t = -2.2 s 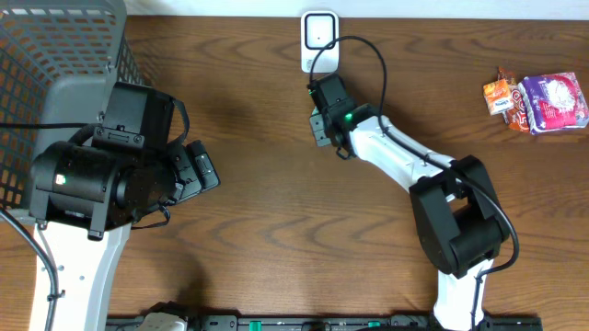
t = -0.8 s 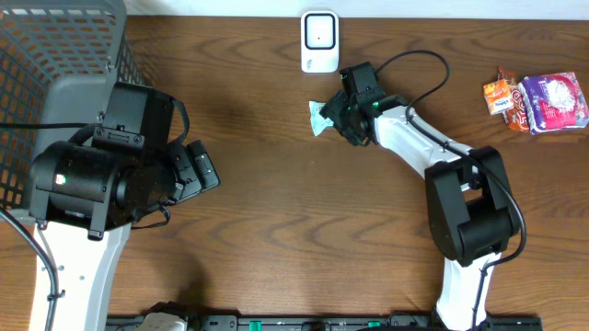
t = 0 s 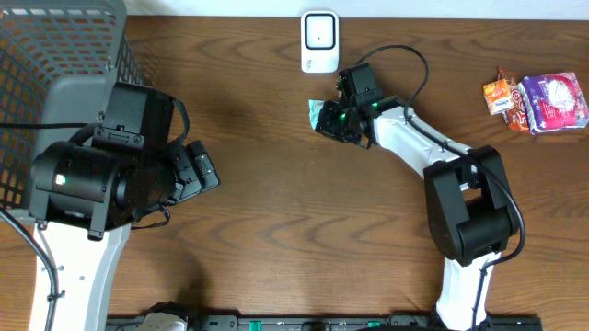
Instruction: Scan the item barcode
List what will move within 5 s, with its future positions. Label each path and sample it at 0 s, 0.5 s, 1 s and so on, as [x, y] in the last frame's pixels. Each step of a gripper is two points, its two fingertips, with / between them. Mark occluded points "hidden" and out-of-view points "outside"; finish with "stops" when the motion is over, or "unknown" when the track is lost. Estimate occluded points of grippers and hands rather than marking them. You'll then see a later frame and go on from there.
light teal wipes packet: [330, 115] [331, 115] [331, 118] [331, 119] [330, 120] [330, 120] [330, 120] [343, 125] [364, 128] [367, 129] [358, 145]
robot's right gripper: [320, 127]/[320, 127] [312, 92]/[328, 94] [324, 109]/[346, 104] [326, 134]/[352, 127] [332, 112]/[367, 113] [333, 111]/[359, 120] [326, 106]/[342, 113] [334, 113]/[335, 114] [386, 112]/[387, 112] [358, 138]/[376, 132] [328, 116]/[353, 108]

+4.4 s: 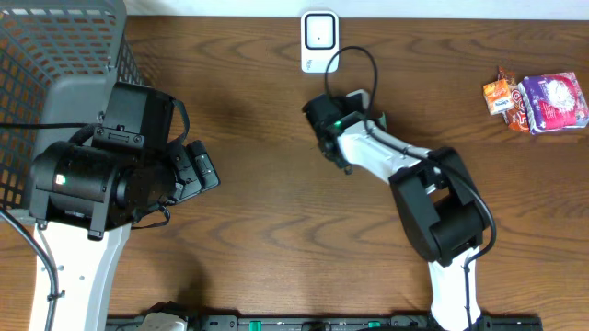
light teal wipes packet: [368, 126] [360, 141] [355, 151] [355, 140] [361, 133] hidden hidden [387, 147] [337, 123] [335, 149] [339, 148]
robot's right gripper: [372, 134]/[382, 131] [325, 121]/[349, 113] [330, 138]/[351, 132] [331, 152]/[352, 147] [345, 152]/[365, 147] [367, 146]/[388, 138] [368, 148]/[389, 138] [385, 144]/[388, 142] [331, 122]/[335, 122] [331, 148]/[338, 152] [369, 127]/[386, 135]

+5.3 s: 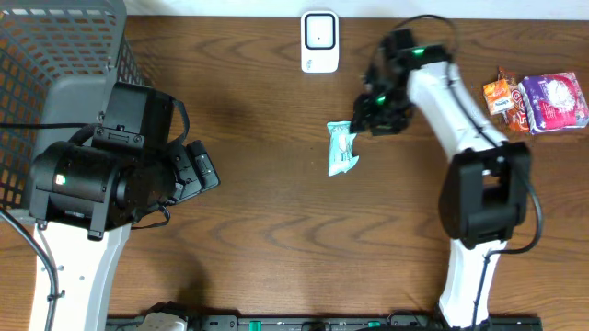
light teal wipes packet: [341, 148] [341, 148] [341, 148] [329, 82] [331, 24] [401, 59] [471, 95] [520, 122] [539, 137] [558, 152] [559, 154]
robot's right gripper: [348, 133]/[368, 134] [329, 141]/[348, 139] [336, 148]/[338, 147] [318, 79]/[319, 79] [320, 32]/[320, 32] [379, 34]/[379, 34] [482, 89]/[482, 89] [531, 118]/[531, 118] [581, 143]/[581, 144] [555, 125]/[565, 152] [583, 103]/outside

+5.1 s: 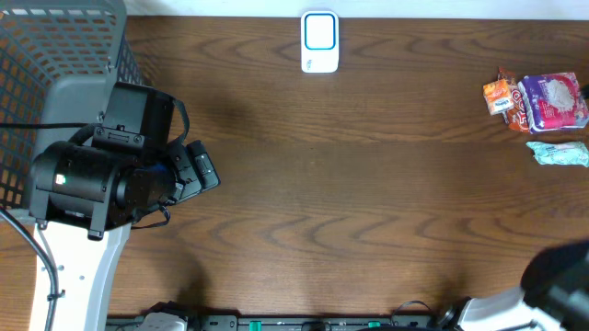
robot's right gripper: outside [547, 125]/[585, 171] [449, 200]/[492, 229] [446, 204]/[489, 233] [442, 206]/[485, 232] [409, 210]/[454, 205] [398, 203]/[441, 187] [412, 192]/[459, 184] [420, 189]/[470, 185] stops

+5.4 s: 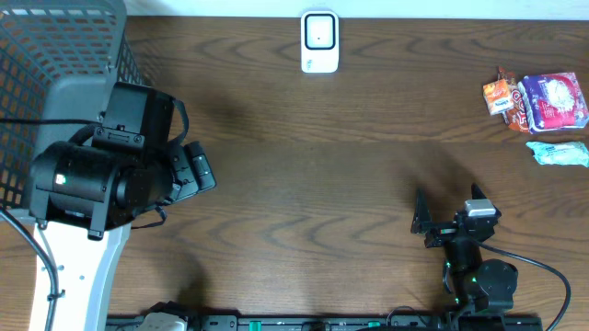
robot's left gripper: [140, 193]/[198, 172] [129, 187]/[188, 170] [184, 164]/[236, 183] [166, 200]/[217, 213] [155, 187]/[208, 197] [159, 178]/[210, 186] [166, 184]/[215, 191] [164, 185]/[212, 191] [159, 187]/[207, 189] stops

